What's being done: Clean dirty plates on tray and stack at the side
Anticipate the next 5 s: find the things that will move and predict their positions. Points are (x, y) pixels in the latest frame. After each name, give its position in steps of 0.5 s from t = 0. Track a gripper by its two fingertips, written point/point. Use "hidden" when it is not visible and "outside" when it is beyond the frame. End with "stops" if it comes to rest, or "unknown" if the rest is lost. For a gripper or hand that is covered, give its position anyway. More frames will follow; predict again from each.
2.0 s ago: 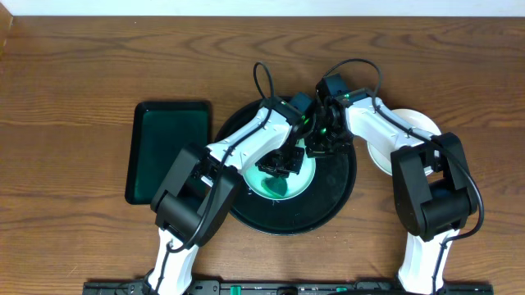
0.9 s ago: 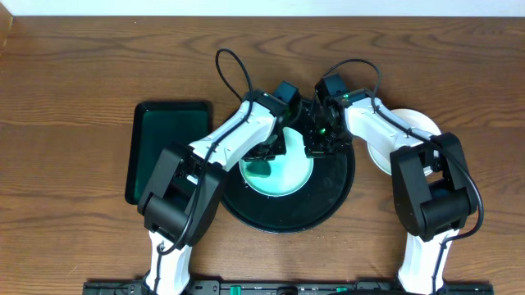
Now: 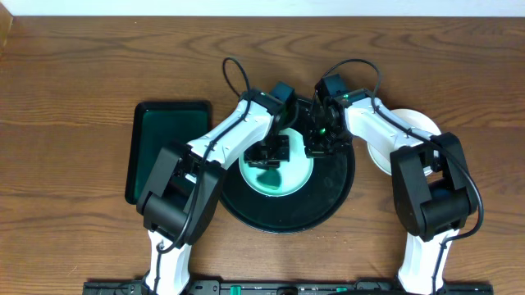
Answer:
mint green plate: (276, 161) (276, 161) (276, 161) (276, 161) (276, 161) (276, 161) (277, 160) (285, 148) (298, 129) (288, 140) (279, 152)
green sponge: (269, 174) (274, 164) (237, 152) (199, 139) (162, 127) stops
robot's left gripper: (272, 168)/(273, 168) (271, 155)/(273, 156) (272, 160)/(274, 160) (180, 102)/(182, 102) (157, 116)/(159, 115) stops
robot's right gripper: (311, 156)/(311, 156) (311, 156)/(311, 156) (311, 156)/(311, 156) (315, 154)/(315, 154) (322, 133)/(323, 133) (311, 156)/(316, 156) (311, 157)/(311, 157) (324, 130)/(324, 130) (319, 120)/(319, 120) (317, 120)/(317, 120) (313, 135)/(313, 135)

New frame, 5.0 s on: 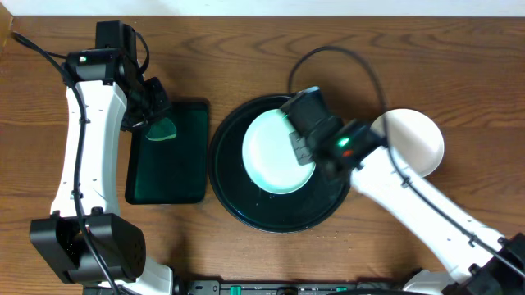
mint green plate: (279, 152) (349, 122) (405, 137) (405, 143) stops
green sponge: (161, 127) (161, 125) (161, 127) (161, 140) (169, 163) (171, 158) stops
robot's left gripper: (156, 116)/(157, 116) (155, 113)/(157, 112) (155, 113)/(157, 113) (158, 130)/(160, 129) (157, 150)/(177, 146) (141, 143)/(171, 137) (138, 140)/(169, 133) stops
robot's right gripper: (313, 135)/(313, 135) (405, 124)/(405, 124) (440, 152)/(443, 154) (424, 128)/(446, 143) (394, 116)/(422, 126) (376, 117)/(418, 118) (383, 127)/(434, 119) (390, 134)/(444, 120) (369, 172)/(415, 156) (364, 177)/(408, 161) (364, 177)/(408, 161)

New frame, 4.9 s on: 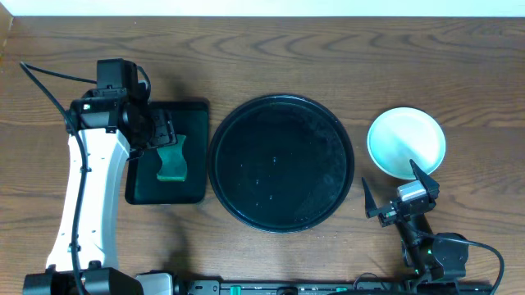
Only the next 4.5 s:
robot's left gripper: (138, 140)/(169, 133) (138, 140)/(169, 133) (139, 126)/(171, 120) (121, 126)/(160, 126) (140, 160)/(175, 161) (145, 166)/(179, 168) stops

